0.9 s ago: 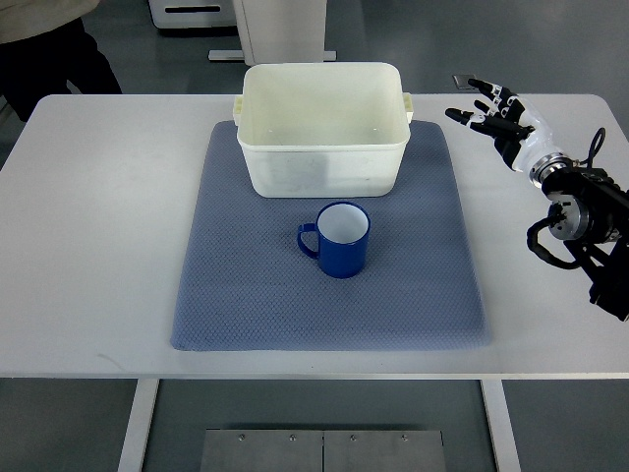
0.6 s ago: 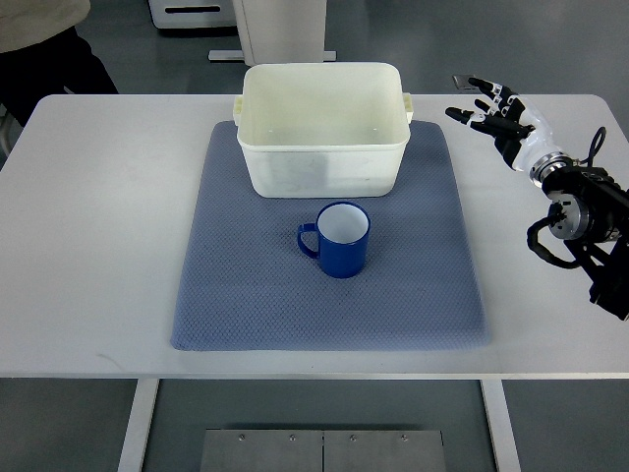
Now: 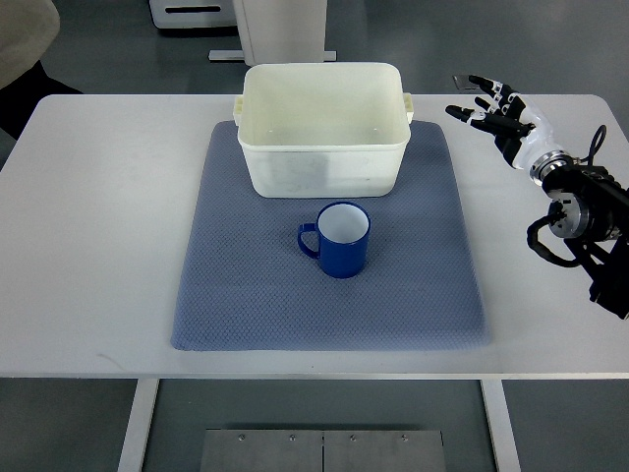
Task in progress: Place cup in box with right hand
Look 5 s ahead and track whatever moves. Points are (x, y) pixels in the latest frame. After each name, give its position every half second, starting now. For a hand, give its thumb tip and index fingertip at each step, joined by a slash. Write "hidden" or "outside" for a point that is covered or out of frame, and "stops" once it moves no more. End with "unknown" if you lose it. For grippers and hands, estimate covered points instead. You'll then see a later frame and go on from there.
right robot hand: (446, 109)/(469, 78) (446, 111)/(469, 79) (448, 110)/(470, 78) (443, 119)/(465, 88) (425, 109)/(444, 75) (379, 82)/(391, 33) (331, 149)/(319, 84) (323, 192)/(304, 127) (326, 223)/(304, 162) (333, 247)/(310, 190) (336, 263)/(317, 201)

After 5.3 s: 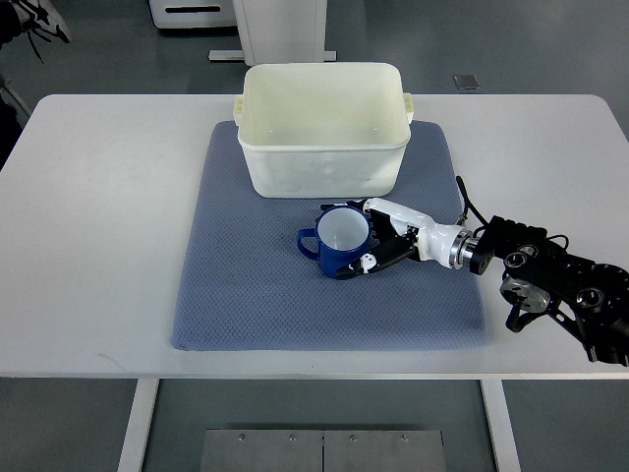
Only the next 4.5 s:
blue mug: (338, 242) (338, 237) (343, 175) (360, 91) (347, 82) (340, 90) (342, 95) (340, 104) (337, 133) (335, 145)
right robot hand: (337, 273)/(321, 207) (333, 257)/(328, 207) (334, 197)/(338, 146) (347, 111)/(357, 58) (329, 96)/(344, 50) (319, 102)/(338, 60) (320, 109)/(339, 64) (326, 104)/(343, 54) (342, 86)/(358, 35) (368, 73)/(384, 22)

